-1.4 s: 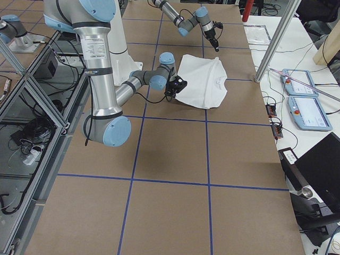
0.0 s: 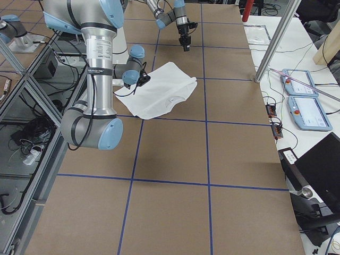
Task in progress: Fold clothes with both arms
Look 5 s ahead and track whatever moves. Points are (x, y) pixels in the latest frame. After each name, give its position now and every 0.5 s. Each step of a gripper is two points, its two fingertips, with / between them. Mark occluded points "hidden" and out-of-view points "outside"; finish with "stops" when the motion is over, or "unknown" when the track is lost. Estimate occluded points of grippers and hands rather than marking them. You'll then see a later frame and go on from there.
white T-shirt: (156, 91) (156, 91) (156, 91) (157, 91) (157, 90) (160, 89) (173, 84) (191, 78) (195, 76) stops
robot's left gripper: (181, 54)/(184, 54) (170, 62)/(173, 63) (168, 62)/(171, 64) (165, 63)/(168, 64) (167, 64)/(168, 65) (173, 63)/(173, 63) (188, 57)/(188, 57) (214, 57)/(214, 57) (225, 58)/(225, 58) (222, 52)/(224, 52) (219, 45)/(221, 45)
robot's right gripper: (145, 82)/(137, 88) (175, 79)/(164, 87) (179, 78)/(169, 86) (179, 78)/(169, 86) (179, 78)/(169, 86) (179, 77)/(168, 86) (179, 77)/(168, 86) (181, 73)/(171, 81) (182, 68)/(172, 76) (175, 71)/(169, 80) (168, 71)/(166, 79)

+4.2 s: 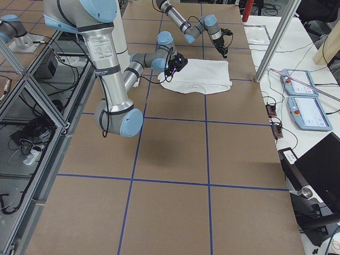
robot's left gripper: (225, 58)/(225, 58) (221, 48)/(222, 49) (219, 44)/(220, 44) (217, 43)/(219, 43) (217, 42)/(219, 43) (217, 42)/(219, 42) (216, 41)/(218, 41) stops
robot's right gripper: (181, 68)/(172, 77) (172, 72)/(167, 81) (168, 70)/(166, 78) (167, 70)/(168, 76) (162, 75)/(164, 79) (161, 78)/(163, 81) (160, 81)/(163, 85) (157, 87)/(160, 91) (160, 80)/(159, 86) (165, 74)/(157, 82) (166, 77)/(157, 83)

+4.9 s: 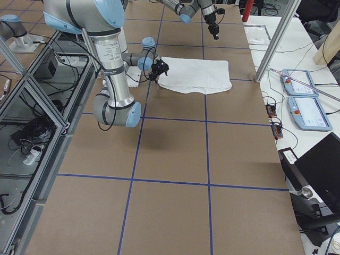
robot's left gripper: (216, 40)/(217, 40) (216, 39)/(217, 40) (215, 39)/(217, 40) (215, 39)/(217, 40) (215, 39)/(217, 40) (215, 39)/(217, 40) (215, 39)/(217, 39) (211, 38)/(213, 38) (189, 44)/(191, 44) (171, 54)/(173, 55) (160, 58)/(164, 60)
robot's right gripper: (166, 76)/(157, 83) (166, 78)/(157, 84) (166, 79)/(156, 85) (164, 80)/(157, 85) (163, 80)/(157, 84) (161, 82)/(161, 82) (162, 80)/(162, 81) (161, 80)/(161, 80) (159, 80)/(158, 81) stops

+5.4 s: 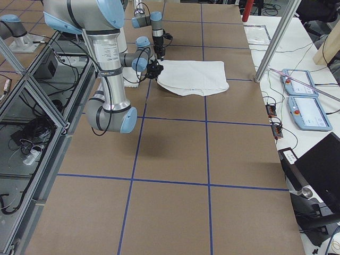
white T-shirt: (191, 78) (191, 78) (191, 78) (190, 77) (185, 76) (183, 75) (187, 74) (191, 75) (192, 75) stops
robot's left gripper: (159, 60)/(162, 61) (156, 60)/(159, 62) (155, 61)/(158, 62) (156, 61)/(156, 61) (153, 55)/(153, 55) (149, 46)/(149, 46) (169, 43)/(169, 43) (190, 47)/(190, 47) (201, 50)/(201, 50) (205, 53)/(205, 53) (211, 47)/(213, 48)
robot's right gripper: (157, 80)/(157, 81) (157, 80)/(157, 81) (157, 80)/(157, 81) (157, 81)/(157, 81) (153, 78)/(153, 78) (152, 69)/(152, 69) (171, 65)/(171, 65) (191, 71)/(190, 72) (205, 74)/(205, 75) (210, 76)/(207, 79) (223, 80)/(217, 89)

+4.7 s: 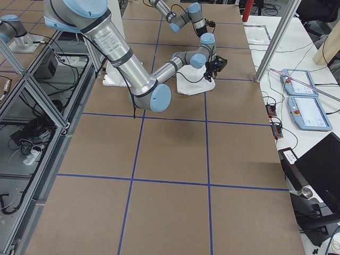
robot's left gripper: (208, 51)/(209, 51) (213, 44)/(214, 45) (214, 30)/(214, 31) (214, 7)/(213, 9) outside outside outside outside outside stops
robot's right gripper: (216, 77)/(211, 82) (225, 86)/(220, 96) (220, 112)/(219, 125) (211, 139)/(212, 156) (195, 160)/(198, 179) (186, 164)/(188, 183) (188, 160)/(190, 179) (188, 159)/(190, 178) (185, 161)/(187, 181) stops

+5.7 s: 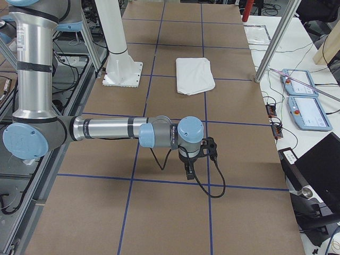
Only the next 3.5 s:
robot's right gripper: (186, 156)/(189, 175) (185, 153)/(189, 172) (184, 154)/(187, 173) (184, 154)/(187, 172) (185, 153)/(188, 171) (186, 151)/(190, 169) stops

